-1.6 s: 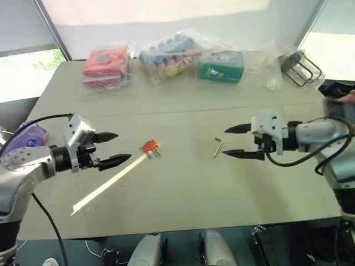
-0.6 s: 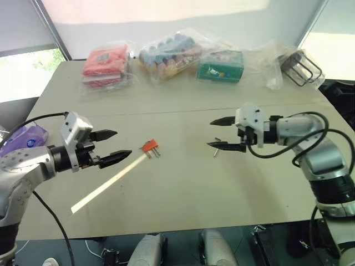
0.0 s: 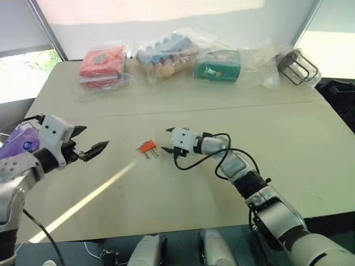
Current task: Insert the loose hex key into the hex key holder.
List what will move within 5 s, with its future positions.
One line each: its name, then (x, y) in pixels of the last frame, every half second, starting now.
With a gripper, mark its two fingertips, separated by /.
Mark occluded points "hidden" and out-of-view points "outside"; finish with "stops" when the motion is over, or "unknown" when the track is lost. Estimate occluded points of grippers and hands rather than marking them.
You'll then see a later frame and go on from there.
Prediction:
orange hex key holder with keys: (148, 148) (145, 150) (142, 151) (139, 151) (140, 151) (140, 151) (159, 120) (161, 108) (158, 114) (159, 114) (157, 112)
left gripper: (87, 127)/(109, 141) (85, 129)/(107, 142) (82, 130)/(105, 143) (81, 130)/(105, 143) (83, 129)/(106, 142) (85, 128)/(109, 142) (119, 109)/(139, 122) (151, 101)/(165, 115) (158, 99)/(169, 111) (163, 106)/(170, 109) (160, 103)/(167, 107)
right gripper: (165, 130)/(161, 147) (157, 135)/(153, 153) (149, 140)/(145, 158) (144, 142)/(140, 160) (145, 143)/(141, 158) (145, 145)/(143, 155) (165, 114)/(165, 125) (166, 100)/(168, 113) (164, 105)/(166, 117) (165, 104)/(166, 116) (183, 98)/(179, 116)

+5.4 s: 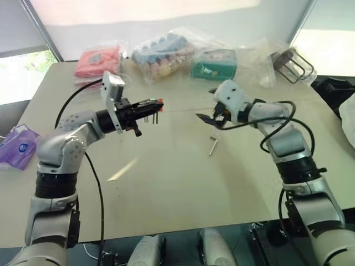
orange hex key holder with keys: (153, 108) (153, 106) (154, 106) (153, 106) (152, 105) (159, 100) (160, 97) stops
silver L-shaped hex key: (214, 146) (215, 146) (215, 146) (213, 143) (209, 136) (179, 54) (170, 68) (165, 72) stops
left gripper: (157, 100)/(164, 104) (157, 99)/(164, 103) (158, 99)/(165, 102) (157, 99)/(163, 102) (156, 98)/(162, 101) (163, 93)/(170, 96) (164, 89)/(170, 93) stops
right gripper: (208, 91)/(196, 115) (225, 127)/(206, 131) (222, 140)/(207, 145) (217, 139)/(206, 143) (206, 133)/(202, 136) (182, 42)/(179, 43) (173, 56)/(169, 58) (168, 60)/(164, 62) stops

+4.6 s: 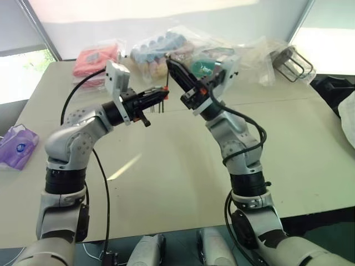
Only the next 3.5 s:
orange hex key holder with keys: (159, 96) (159, 97) (159, 97) (159, 96) (173, 105) (196, 120) (199, 149) (195, 150)
silver L-shaped hex key: (168, 71) (167, 71) (166, 72) (166, 82) (179, 100) (203, 120) (204, 146) (201, 147)
left gripper: (163, 89)/(169, 91) (163, 89)/(169, 92) (163, 89)/(170, 92) (163, 88)/(169, 91) (176, 96)/(182, 99) (199, 111)/(204, 114) (201, 140)/(205, 141) (187, 140)/(200, 139)
right gripper: (169, 59)/(166, 60) (168, 60)/(165, 61) (167, 61)/(164, 62) (171, 66)/(161, 71) (191, 86)/(179, 94) (222, 116)/(212, 125) (225, 116)/(215, 124) (225, 115)/(214, 124)

